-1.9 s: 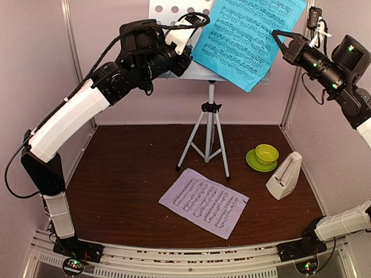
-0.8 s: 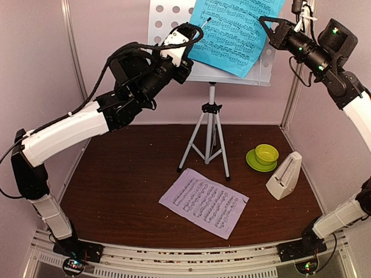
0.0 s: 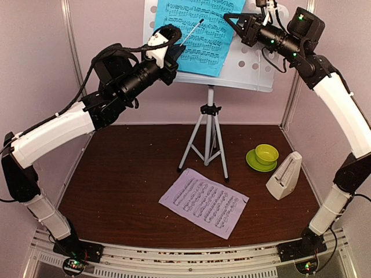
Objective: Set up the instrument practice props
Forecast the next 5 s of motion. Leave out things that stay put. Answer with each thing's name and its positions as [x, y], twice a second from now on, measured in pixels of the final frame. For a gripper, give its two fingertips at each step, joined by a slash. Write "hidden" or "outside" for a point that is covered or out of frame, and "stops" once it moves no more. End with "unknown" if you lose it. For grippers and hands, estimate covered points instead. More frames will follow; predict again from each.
blue sheet music: [197, 31] [189, 35] stops
lilac sheet music: [205, 202] [205, 202] [205, 202] [205, 202] [205, 202] [205, 202] [205, 202] [205, 202] [204, 202] [203, 199] [197, 201]
robot's left gripper: [184, 47]/[184, 47] [185, 48]/[185, 48] [181, 42]/[189, 49] [171, 35]/[194, 54] [137, 54]/[160, 73] [134, 116]/[152, 133] [140, 172]/[156, 179] [145, 201]/[159, 200] [160, 197]/[172, 194] [171, 192]/[180, 189] [171, 181]/[180, 175]
robot's right gripper: [225, 16]/[225, 16] [218, 21]/[218, 21] [212, 25]/[217, 22] [211, 23]/[225, 18] [238, 12]/[256, 11] [251, 83]/[263, 78] [231, 173]/[244, 164] [222, 198]/[235, 189] [217, 208]/[230, 199] [208, 206]/[221, 197] [207, 210]/[219, 200]

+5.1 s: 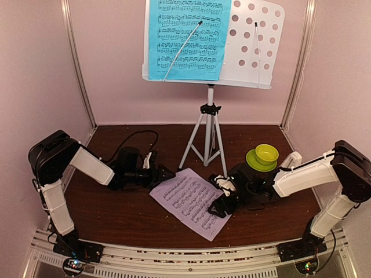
lilac sheet music: [195, 203] [197, 203] [191, 190] [186, 177] [186, 162] [193, 144] [201, 120] [214, 92] [229, 60] [225, 39] [210, 28]
robot's left gripper: [167, 181]/[175, 175] [176, 176]/[178, 175] [171, 164]/[171, 164] [167, 162]/[167, 162] [166, 140]/[166, 140] [165, 115]/[168, 129] [155, 102]/[159, 120] [178, 84]/[179, 94] [200, 37]/[200, 37] [197, 10]/[197, 10] outside
robot's right gripper: [208, 212]/[220, 202] [206, 213]/[218, 204] [207, 196]/[219, 185] [220, 178]/[230, 159] [208, 166]/[213, 148] [209, 137]/[209, 137] [228, 109]/[228, 109] [241, 80]/[241, 80] [261, 49]/[262, 49] [264, 35]/[273, 37] [256, 28]/[267, 31]

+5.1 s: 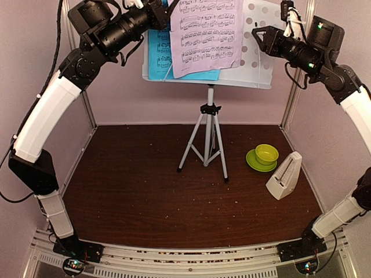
lilac sheet music: [207, 26] [208, 19] [208, 22] [210, 26] [218, 31] [227, 33] [238, 36] [244, 38] stops
robot's left gripper: outside outside outside outside [193, 5]/[193, 5] [202, 4]/[202, 4] [213, 10]/[213, 10] [217, 12]/[217, 13] [219, 14]/[223, 15] [218, 13]/[225, 16] [216, 17]/[232, 25]
robot's right gripper: [254, 31]/[265, 34] [256, 40]/[263, 41] [255, 44]/[256, 44] [254, 43]/[255, 43] [253, 43]/[253, 43] [253, 43]/[253, 43] [251, 43]/[252, 43] [251, 43]/[251, 43] [251, 43]/[251, 43] [249, 43]/[252, 43] [250, 42]/[259, 41]

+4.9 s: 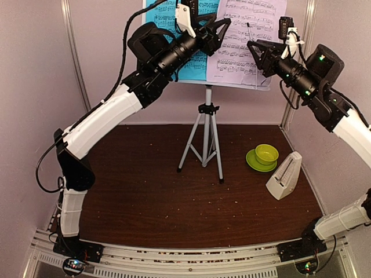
blue sheet music: [184, 36] [176, 34] stops
white metronome: [285, 177] [285, 177] [285, 177] [285, 177] [285, 177] [285, 177] [285, 177] [286, 180] [260, 183] [226, 187] [209, 201]
robot's left gripper: [217, 16]/[230, 22] [186, 11]/[213, 22] [162, 51]/[187, 59] [139, 92]/[164, 92] [133, 100]/[158, 97] [127, 103]/[153, 102] [123, 107]/[149, 106] [127, 118]/[151, 121] [147, 145]/[163, 158] [172, 181]/[179, 197] [180, 191]/[187, 211]
robot's right gripper: [249, 43]/[257, 42] [263, 38]/[284, 38] [287, 69]/[309, 74] [298, 122]/[321, 135] [297, 144]/[318, 160] [289, 150]/[309, 164] [290, 157]/[304, 166] [292, 160]/[303, 166] [267, 165]/[279, 168] [234, 166]/[243, 166] [214, 178]/[222, 176]

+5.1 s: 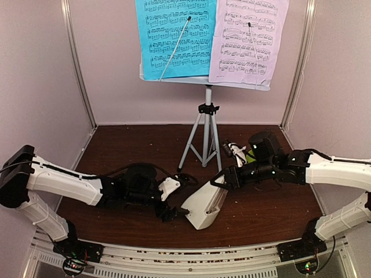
white metronome: [205, 204] [201, 204] [203, 205] [203, 196] [202, 186] [198, 195] [196, 196] [195, 195] [189, 197] [177, 199] [176, 199]
robot's left gripper: [181, 193]/[188, 213] [184, 201]/[189, 219] [184, 206]/[188, 221] [179, 200]/[186, 219] [166, 176]/[180, 193] [165, 174]/[179, 191] [168, 175]/[181, 194] [170, 182]/[181, 199] [168, 170]/[183, 184] [165, 165]/[185, 175] [166, 177]/[185, 185]
robot's right gripper: [211, 181]/[219, 178] [204, 182]/[213, 178] [205, 182]/[214, 178] [207, 175]/[216, 172] [200, 166]/[213, 164] [189, 172]/[207, 168] [205, 159]/[225, 157] [218, 201]/[226, 199] [201, 202]/[206, 200] [184, 201]/[190, 199] [194, 193]/[203, 190]

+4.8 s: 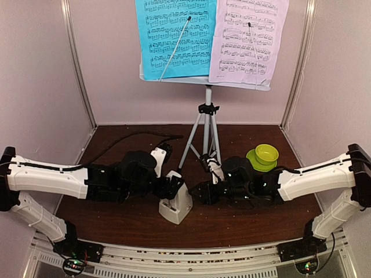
white metronome: [176, 199] [171, 189] [163, 170] [159, 164] [160, 164] [162, 163] [164, 164] [171, 170] [179, 176] [187, 183] [194, 189]
robot's left gripper: [164, 172]/[183, 181] [170, 177]/[182, 183] [160, 155]/[174, 163] [157, 139]/[172, 148] [159, 140]/[174, 149] [160, 139]/[175, 148] [158, 141]/[173, 149] [161, 141]/[176, 148] [171, 147]/[185, 156] [187, 161]/[199, 171] [199, 170]/[207, 181]
robot's right gripper: [189, 192]/[197, 189] [195, 192]/[206, 189] [197, 186]/[207, 182] [179, 177]/[188, 173] [171, 175]/[179, 171] [178, 172]/[179, 171] [180, 172]/[181, 172] [183, 171]/[183, 171] [187, 176]/[191, 177] [208, 175]/[222, 172] [224, 168]/[241, 163]

